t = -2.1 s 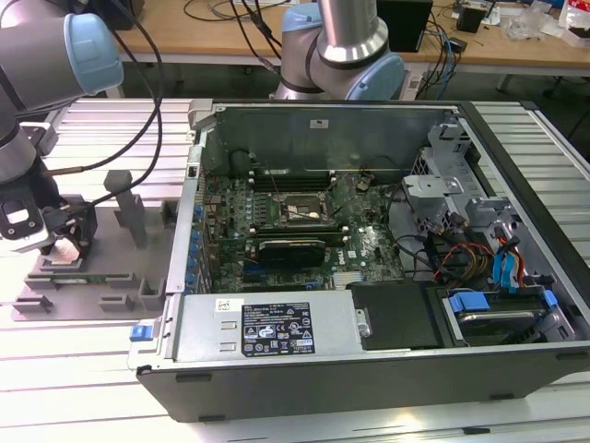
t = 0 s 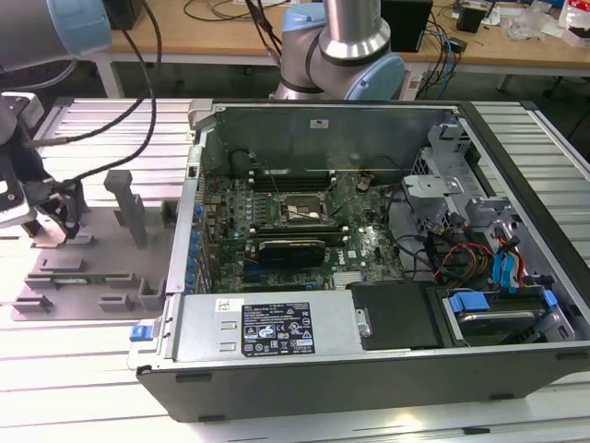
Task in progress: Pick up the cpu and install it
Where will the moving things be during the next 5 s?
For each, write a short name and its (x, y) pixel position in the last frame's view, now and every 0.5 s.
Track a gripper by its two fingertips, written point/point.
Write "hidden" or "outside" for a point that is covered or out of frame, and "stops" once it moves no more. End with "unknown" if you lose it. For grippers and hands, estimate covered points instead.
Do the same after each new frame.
square silver CPU chip: (49, 234) (40, 223) (31, 212) (22, 200) (14, 192) (6, 180) (0, 168) (0, 157) (0, 151) (0, 147) (0, 144)
gripper: (76, 236)/(44, 236) (69, 225)/(36, 225) (60, 212)/(26, 212) (55, 204)/(19, 203) (48, 193)/(11, 193) (41, 184)/(4, 183) (34, 173)/outside (27, 163)/outside (21, 152)/outside (17, 148)/outside (22, 147)/outside

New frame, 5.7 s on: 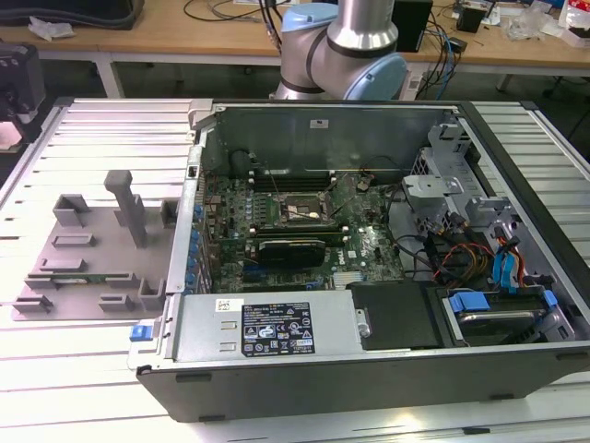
square silver CPU chip: (0, 138) (10, 138) (20, 138) (33, 138) (45, 138) (58, 138) (76, 138) (99, 138) (120, 137) (137, 137) (152, 137)
gripper: (39, 147)/outside (48, 147)/(7, 146) (59, 147)/(18, 146) (71, 147)/(30, 145) (84, 146)/(43, 145) (96, 146)/(55, 145) (113, 146)/(73, 145) (135, 145)/(95, 144) (153, 145)/(113, 144) (168, 145)/(128, 144) (179, 145)/(139, 144)

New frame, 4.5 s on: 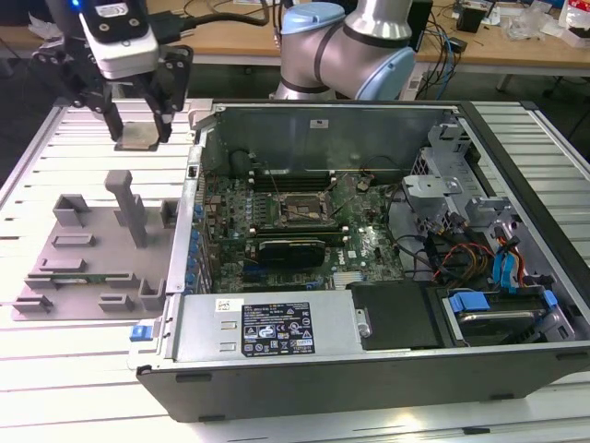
square silver CPU chip: (137, 137) (152, 137) (169, 137) (187, 137) (209, 137) (231, 137) (252, 137) (272, 139) (285, 146) (294, 152) (303, 155)
gripper: (168, 145)/(128, 144) (179, 145)/(139, 144) (200, 144)/(161, 143) (214, 144)/(175, 143) (234, 144)/(196, 143) (255, 144)/(217, 143) (276, 144)/(238, 143) (294, 147)/(256, 146) (307, 153)/(270, 152) (313, 158)/(277, 157) (322, 161)/(287, 160)

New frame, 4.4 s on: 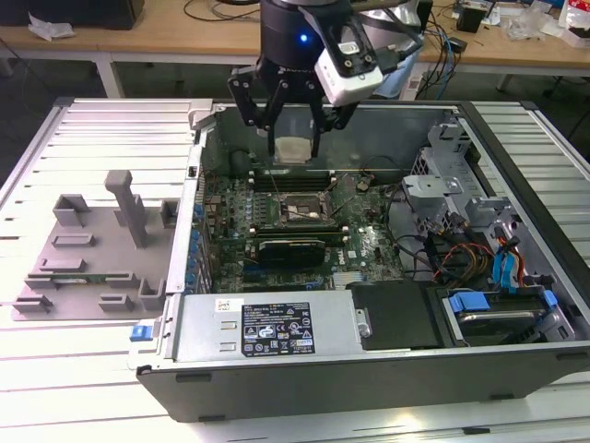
square silver CPU chip: (292, 151) (301, 154) (307, 157) (308, 160) (309, 161) (311, 166) (312, 171) (311, 172) (310, 173) stops
gripper: (311, 157)/(276, 157) (320, 160)/(286, 160) (324, 163)/(290, 163) (324, 164)/(291, 165) (324, 163)/(291, 165) (325, 170)/(294, 172) (326, 173)/(295, 174) (325, 175)/(295, 175) (323, 176)/(293, 176) stops

